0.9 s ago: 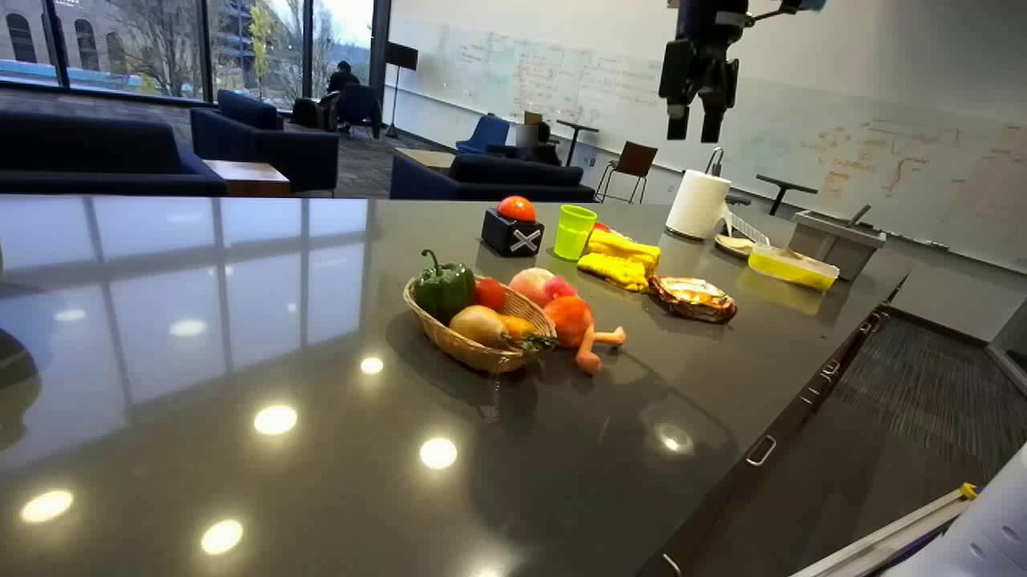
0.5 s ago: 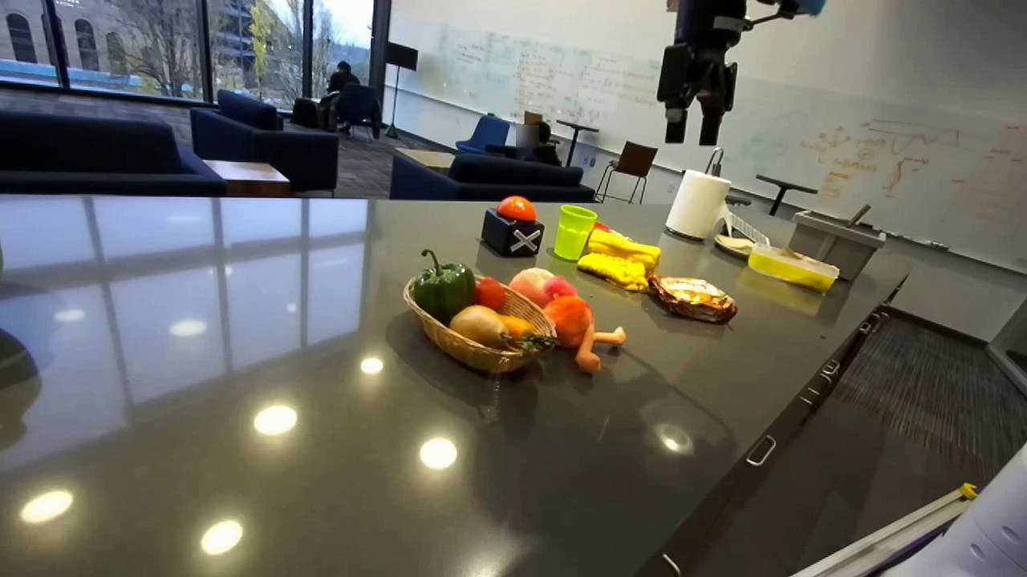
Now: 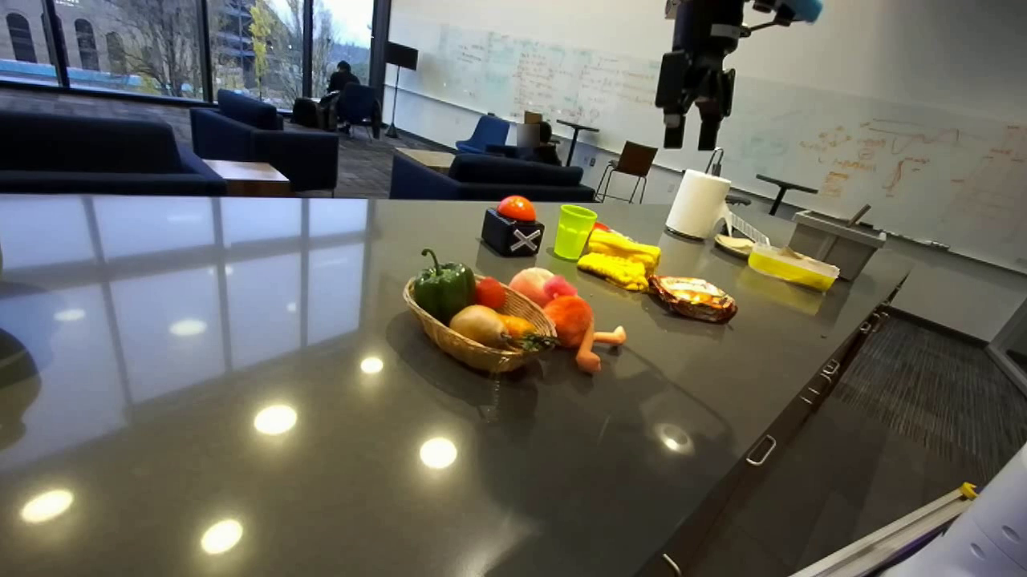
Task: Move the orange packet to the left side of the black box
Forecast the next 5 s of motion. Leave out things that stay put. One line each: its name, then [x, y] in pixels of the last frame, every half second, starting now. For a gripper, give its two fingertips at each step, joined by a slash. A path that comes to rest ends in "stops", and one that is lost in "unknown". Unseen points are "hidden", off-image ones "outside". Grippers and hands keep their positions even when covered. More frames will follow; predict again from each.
orange snack packet: [693, 298] [693, 298] [693, 298] [693, 298] [693, 298] [693, 298] [693, 298] [692, 299] [692, 300] [686, 289] [680, 276]
gripper: [703, 152]/[673, 150] [698, 171]/[668, 175] [703, 204]/[674, 214] [710, 245]/[679, 260] [708, 264]/[676, 282] [691, 275]/[659, 292] [685, 287]/[655, 305] [684, 294]/[665, 308] [681, 294]/[672, 301] [682, 280]/[676, 285] [683, 255]/[682, 255]

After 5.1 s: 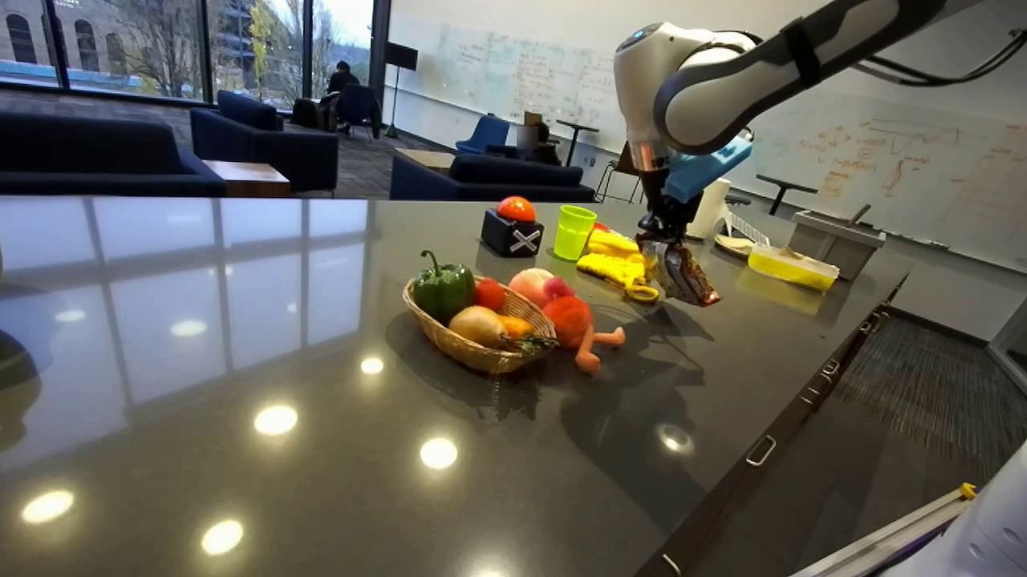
orange snack packet: [679, 272] [644, 248] [609, 225] [569, 219] [529, 213] [502, 218] [479, 227] [469, 234] [468, 242] [466, 250] [465, 253]
gripper: [678, 249]/[677, 249] [649, 228]/[648, 228] [615, 201]/[614, 202] [567, 198]/[566, 199] [536, 188]/[535, 189] [504, 191]/[503, 192] [483, 209]/[483, 209] [477, 221]/[476, 222] [477, 234]/[474, 241] [475, 225]/[462, 251] [498, 188]/[472, 215]

